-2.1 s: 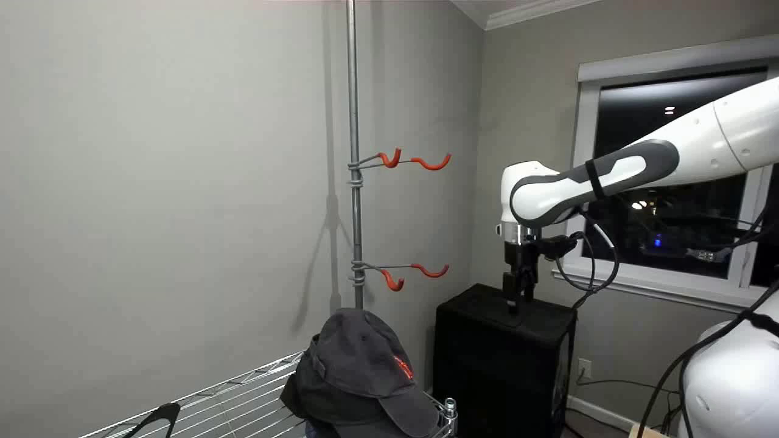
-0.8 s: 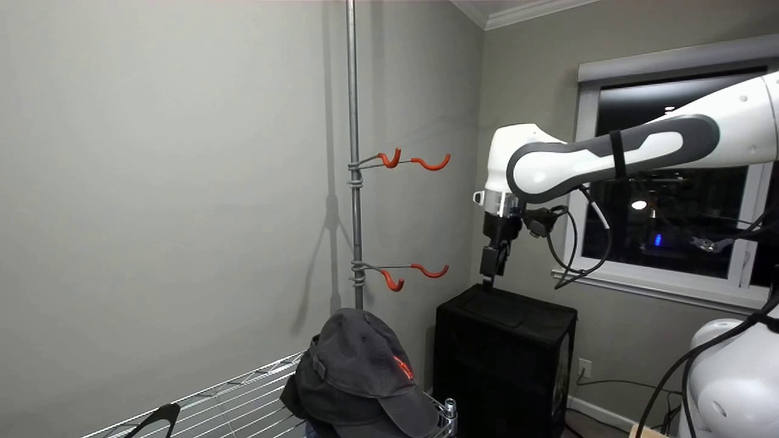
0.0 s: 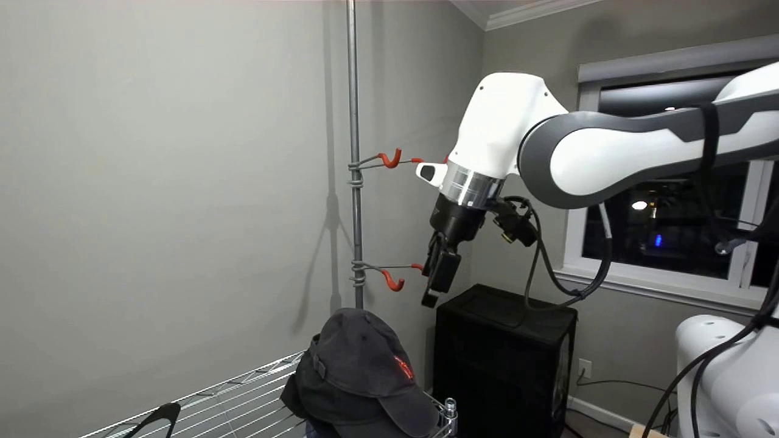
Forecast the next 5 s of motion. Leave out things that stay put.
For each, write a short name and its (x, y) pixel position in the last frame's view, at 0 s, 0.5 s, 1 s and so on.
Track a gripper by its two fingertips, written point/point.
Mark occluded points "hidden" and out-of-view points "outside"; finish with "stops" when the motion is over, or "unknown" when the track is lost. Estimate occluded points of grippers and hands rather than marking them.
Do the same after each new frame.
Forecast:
dark gray baseball cap: (370, 365) (370, 365) (370, 365) (370, 365) (370, 364) (369, 357) (377, 340) (412, 302) (450, 276) (484, 262) (506, 254)
gripper: (429, 276)/(429, 303) (387, 311)/(384, 347) (381, 321)/(374, 357) (377, 329)/(369, 360) (375, 341)/(372, 354) (375, 345)/(374, 346) (386, 312)/(385, 313) (421, 275)/(421, 276) (461, 247)/(460, 248) (497, 236)/(496, 237) (516, 231)/(515, 232)

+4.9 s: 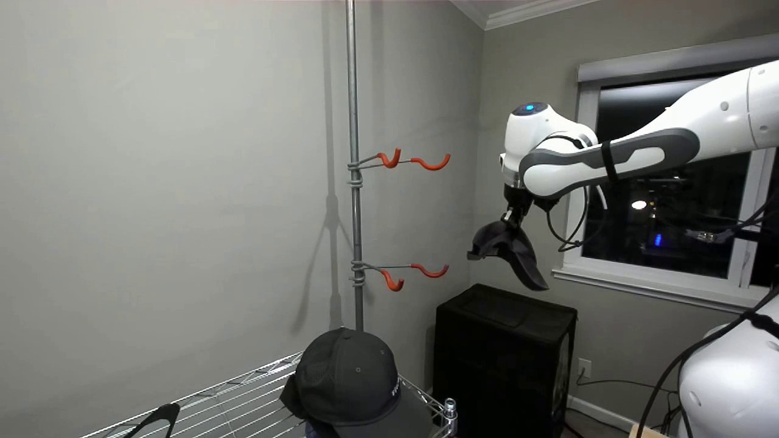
dark gray baseball cap: (509, 252) (497, 257) (483, 246) (474, 259) (476, 266) (474, 274) (462, 295) (455, 314) (430, 306) (447, 315) (431, 311)
gripper: (515, 231)/(515, 231) (505, 237)/(505, 238) (493, 225)/(492, 226) (481, 240)/(481, 241) (484, 247)/(483, 248) (484, 252)/(483, 254) (488, 252)/(480, 263) (486, 247)/(475, 267) (478, 263)/(470, 286) (464, 274)/(461, 300) (439, 301)/(443, 333)

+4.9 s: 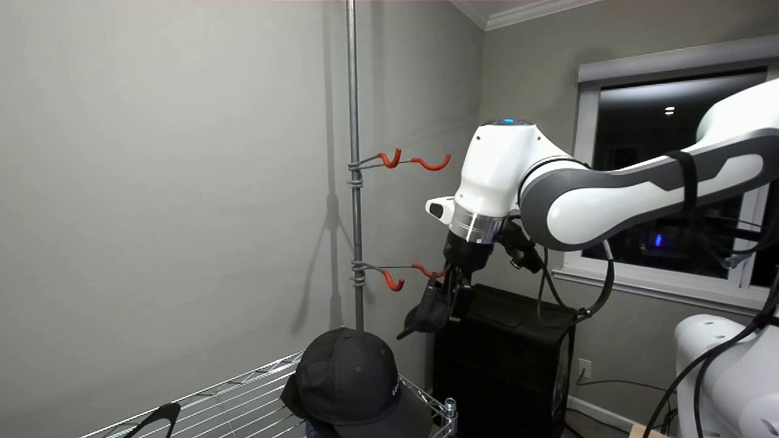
gripper: (447, 294)/(450, 325) (407, 312)/(408, 343) (375, 329)/(374, 355) (362, 339)/(361, 356) (358, 333)/(357, 338) (356, 326)/(356, 326) (369, 276)/(369, 277) (381, 284)/(382, 294) (375, 307)/(376, 327) (369, 333)/(371, 352) (365, 352)/(366, 362)

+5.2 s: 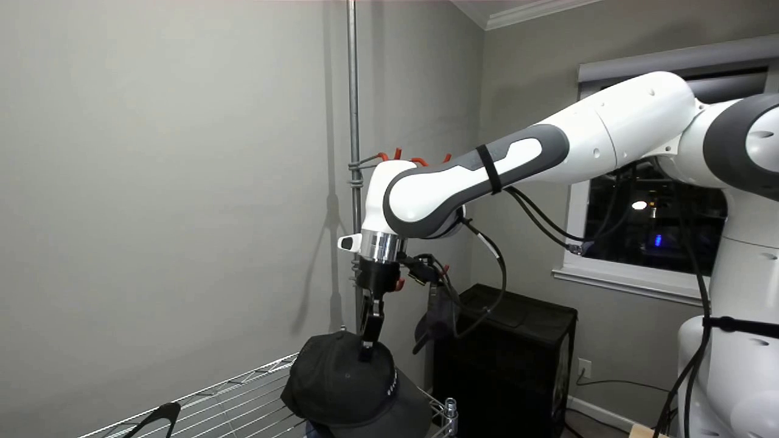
black cap with white lettering: (358, 389) (371, 356) (385, 322) (430, 271) (466, 264) (472, 264) (470, 231) (468, 191) (461, 166) (446, 179) (441, 186)
gripper: (365, 353)/(365, 359) (361, 343)/(362, 343) (394, 284)/(394, 285) (440, 232)/(440, 232) (472, 234)/(472, 234) (478, 236)/(478, 237) (496, 199)/(496, 199) (495, 153)/(494, 154) (474, 146)/(474, 146) (453, 163)/(452, 163) (452, 164)/(451, 164)

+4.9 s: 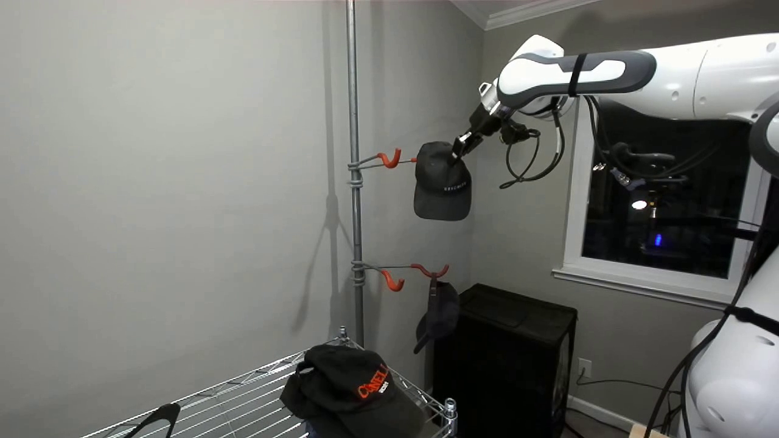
black cap with white lettering: (443, 181) (433, 213) stops
gripper: (451, 164)/(451, 164) (460, 162)/(452, 164) (464, 151)/(450, 156) (465, 153)/(452, 159) (451, 173)/(442, 186) (435, 204)/(426, 224) (407, 248)/(399, 274) (393, 267)/(385, 295) (391, 266)/(382, 294) (384, 274)/(376, 302) (344, 330)/(339, 359)

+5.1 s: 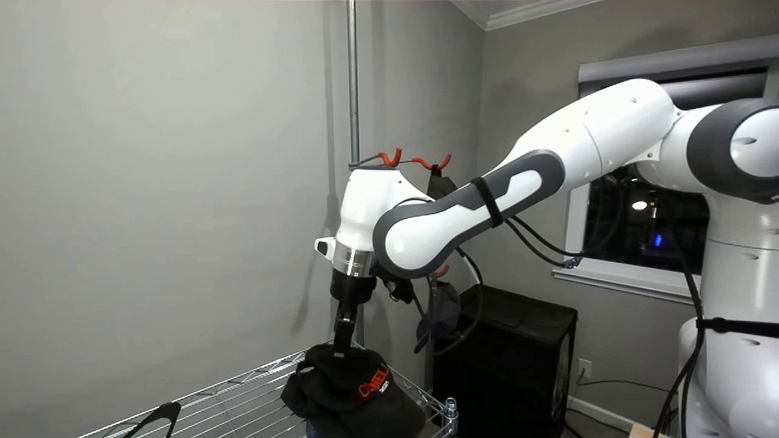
black cap with red Cornell lettering: (360, 393) (360, 393) (360, 393) (360, 394) (360, 392) (362, 368) (380, 329) (406, 303) (420, 292) (430, 297) (437, 305)
gripper: (342, 334)/(338, 363) (347, 342)/(343, 371) (356, 348)/(352, 374) (356, 365)/(354, 378) (355, 367)/(354, 367) (362, 334)/(362, 335) (378, 297)/(378, 298) (410, 273)/(409, 274) (423, 264)/(423, 265) (445, 273)/(444, 274) (445, 283)/(444, 283)

